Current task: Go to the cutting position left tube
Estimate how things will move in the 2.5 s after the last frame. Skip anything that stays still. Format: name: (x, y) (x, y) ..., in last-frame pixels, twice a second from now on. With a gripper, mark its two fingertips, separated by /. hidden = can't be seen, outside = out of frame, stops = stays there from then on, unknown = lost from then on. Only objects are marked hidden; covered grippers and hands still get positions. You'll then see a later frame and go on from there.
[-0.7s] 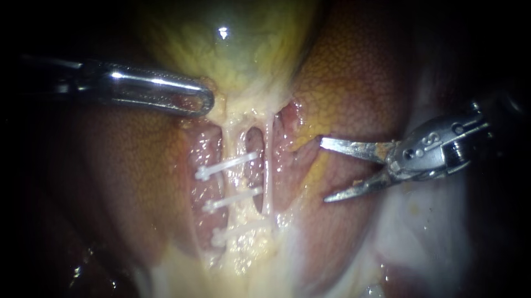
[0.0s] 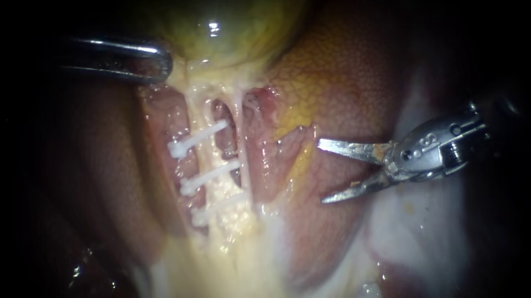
right gripper: (318, 144)/(321, 201) (279, 142)/(288, 199) (240, 134)/(248, 187) (229, 132)/(236, 179) (216, 139)/(217, 183) (204, 147)/(200, 187)

